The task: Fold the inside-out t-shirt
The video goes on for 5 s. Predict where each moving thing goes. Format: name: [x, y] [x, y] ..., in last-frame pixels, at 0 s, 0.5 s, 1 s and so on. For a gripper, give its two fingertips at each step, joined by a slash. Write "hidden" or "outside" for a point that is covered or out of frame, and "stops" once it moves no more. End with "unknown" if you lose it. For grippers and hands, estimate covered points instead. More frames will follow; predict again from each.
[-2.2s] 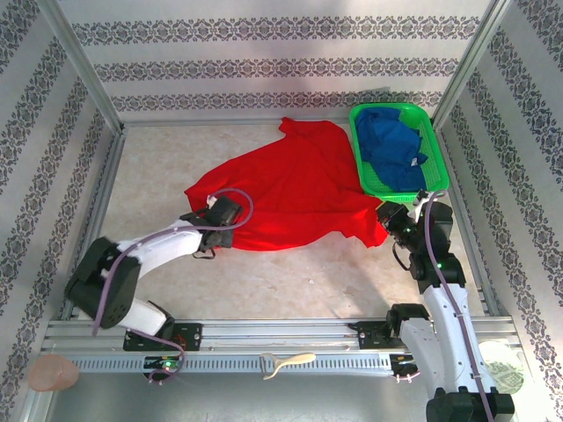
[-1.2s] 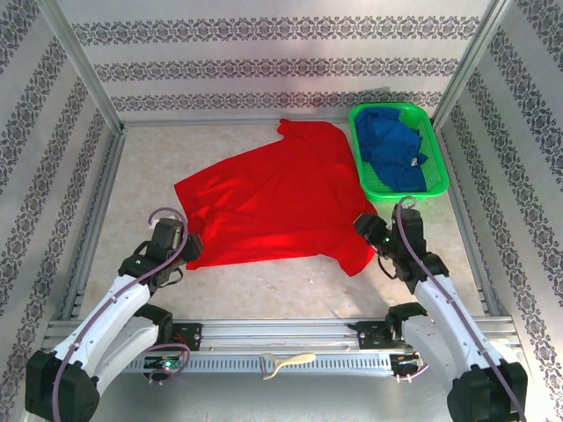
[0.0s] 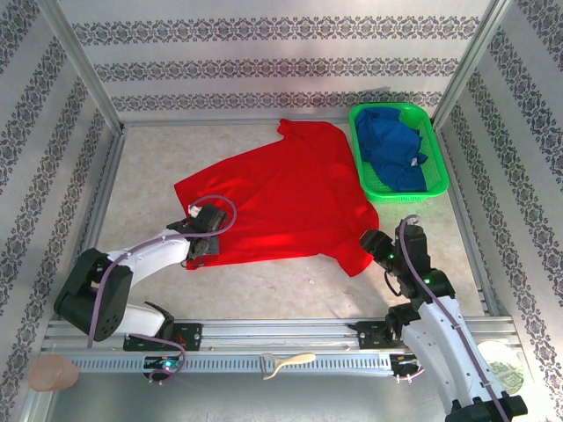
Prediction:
red t-shirt: [286, 201] [286, 201] [287, 198] [287, 198] [279, 168] [271, 139] [271, 127] [274, 153] [271, 164] [286, 129] [290, 104]
robot's left gripper: [194, 242]/[209, 242] [202, 235]/[202, 235] [186, 228]/[186, 228] [182, 229]/[182, 229] [182, 229]/[182, 229] [144, 129]/[144, 129] [81, 56]/[81, 56] [99, 53]/[99, 53] [127, 38]/[128, 38] [100, 31]/[101, 31] [86, 39]/[86, 39]
robot's right gripper: [366, 237]/[379, 248] [366, 237]/[379, 249] [362, 246]/[377, 258] [347, 257]/[362, 266] [354, 252]/[355, 252] [383, 126]/[383, 126] [442, 54]/[443, 55] [449, 31]/[449, 31] [396, 41]/[396, 41] [425, 30]/[425, 31] [491, 21]/[491, 21]

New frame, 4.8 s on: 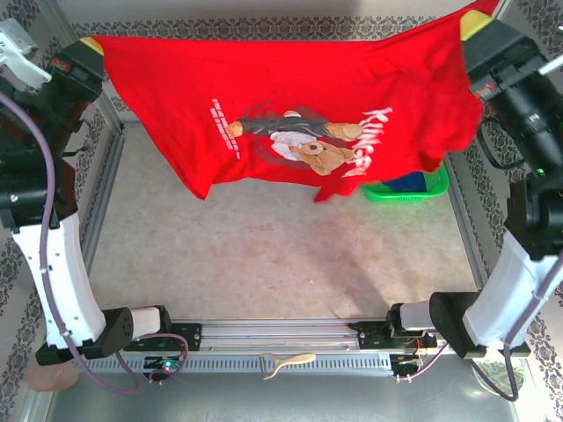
red t-shirt: [295, 108] [283, 98] [271, 88] [259, 78] [266, 149] [271, 192] [272, 194] [273, 195] [273, 195] [273, 195] [265, 198]
robot's left gripper: [92, 42]/[92, 42] [121, 49]/[121, 49] [139, 26]/[139, 26] [138, 67]/[138, 67] [175, 202]/[175, 202] [172, 227]/[173, 225] [162, 235]/[168, 228] [199, 206]/[207, 200] [175, 252]/[186, 243] [179, 222]/[191, 211] [199, 222]/[210, 211]
robot's right gripper: [470, 16]/[470, 16] [436, 20]/[436, 20] outside [348, 54]/[348, 54] [342, 241]/[342, 242] [344, 250]/[344, 251] [346, 266]/[353, 273] [340, 225]/[352, 232] [324, 223]/[335, 228] [320, 184]/[333, 189] [334, 157]/[347, 163]

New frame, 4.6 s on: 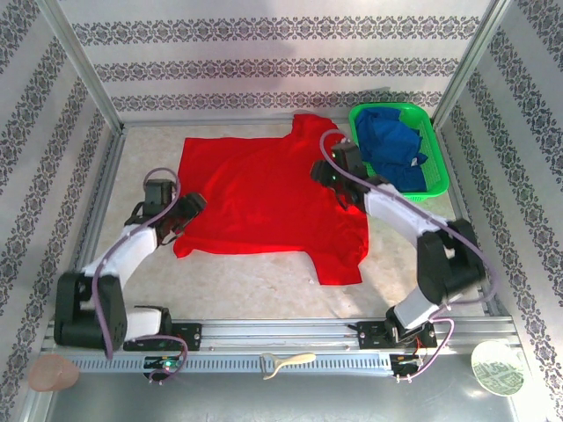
red t-shirt: [273, 195] [264, 198] [254, 201] [249, 203] [250, 204] [255, 209] [257, 210] stops
robot's left gripper: [190, 214]/[202, 203] [195, 223]/[207, 212] [165, 226]/[175, 212] [173, 233]/[183, 219] [174, 232]/[182, 217] [169, 236]/[178, 220] [166, 234]/[175, 218] [170, 243]/[179, 227] [168, 242]/[178, 226] [174, 239]/[184, 223] [176, 236]/[185, 219]
robot's right gripper: [318, 169]/[331, 175] [334, 157]/[347, 163] [317, 165]/[332, 169] [308, 199]/[323, 199] [333, 212]/[333, 212] [347, 219]/[360, 225] [323, 218]/[340, 222] [341, 258]/[341, 258] [350, 261]/[362, 269] [318, 167]/[329, 171] [315, 173]/[325, 176]

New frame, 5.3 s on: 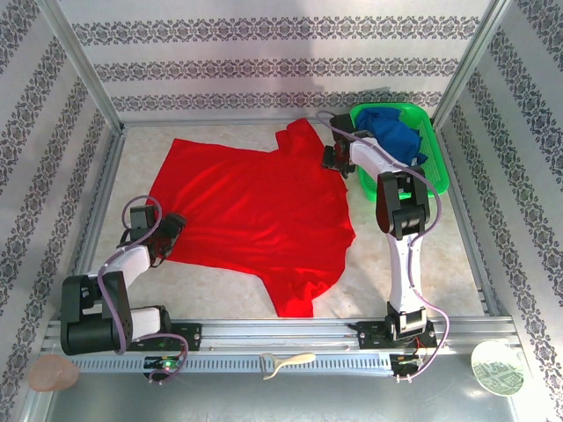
red t-shirt: [257, 214] [255, 215] [253, 215] [252, 215] [245, 216] [240, 216] [243, 209] [247, 202] stops
robot's left gripper: [172, 240]/[181, 223] [170, 223]/[180, 206] [189, 172]/[199, 157] [183, 171]/[191, 155] [165, 176]/[173, 159] [165, 157]/[175, 139] [199, 226]/[212, 209] [212, 214]/[226, 198] [187, 193]/[207, 178] [177, 230]/[200, 214] [178, 234]/[201, 218]
robot's right gripper: [328, 166]/[337, 168] [314, 173]/[321, 175] [308, 172]/[315, 174] [324, 171]/[334, 174] [327, 163]/[338, 165] [304, 197]/[317, 200] [304, 214]/[315, 220] [319, 194]/[330, 201] [331, 235]/[344, 239] [327, 277]/[339, 279] [327, 276]/[334, 277]

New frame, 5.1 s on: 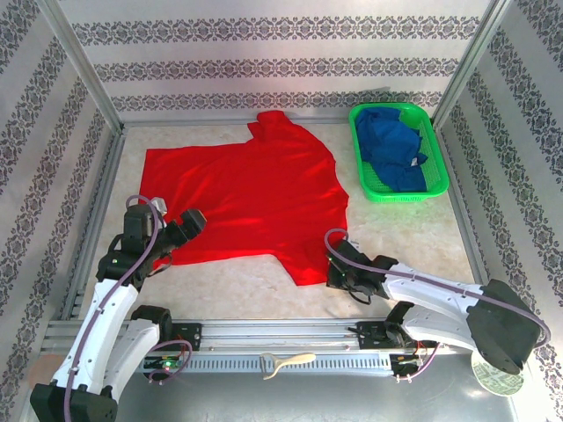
robot's left gripper: [178, 235]/[201, 219] [153, 251]/[179, 231] [128, 269]/[152, 244] [131, 262]/[146, 247] [139, 260]/[152, 250] [147, 257]/[147, 257] [138, 245]/[138, 245] [139, 255]/[149, 241] [146, 280]/[159, 258] [146, 291]/[158, 269] [146, 265]/[146, 264]
robot's right gripper: [331, 277]/[334, 277] [336, 286]/[337, 286] [341, 291]/[341, 291] [342, 292]/[342, 292] [343, 291]/[343, 291] [343, 291]/[343, 291] [343, 278]/[343, 278] [343, 269]/[343, 269] [342, 271]/[342, 271] [339, 270]/[340, 270] [339, 267]/[340, 267]

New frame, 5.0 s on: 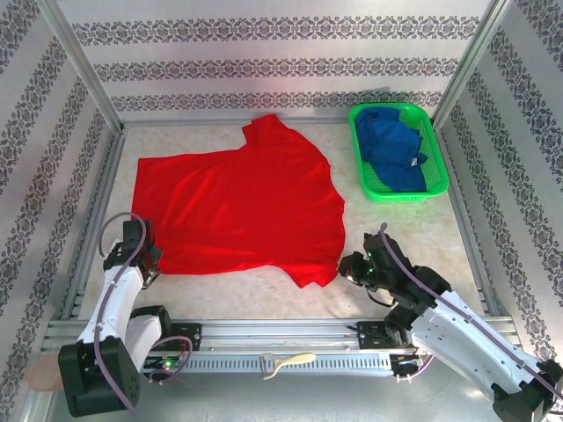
red t-shirt: [245, 207] [245, 201] [245, 191] [245, 186] [244, 183] [244, 184] [246, 190] [248, 198] [245, 209] stops
robot's left gripper: [146, 264]/[146, 264] [142, 245]/[142, 245] [137, 233]/[138, 232] [140, 214]/[141, 213] [144, 208]/[147, 206] [138, 197]/[158, 178] [159, 220]/[179, 199] [162, 228]/[180, 206] [158, 251]/[175, 227] [155, 231]/[173, 207] [156, 227]/[174, 204]
robot's right gripper: [339, 266]/[339, 267] [330, 233]/[330, 233] [320, 193]/[320, 193] [315, 173]/[315, 173] [311, 151]/[312, 151] [313, 162]/[329, 168] [318, 207]/[334, 210] [347, 229]/[347, 229] [349, 241]/[361, 247] [300, 230]/[312, 231] [300, 241]/[308, 241]

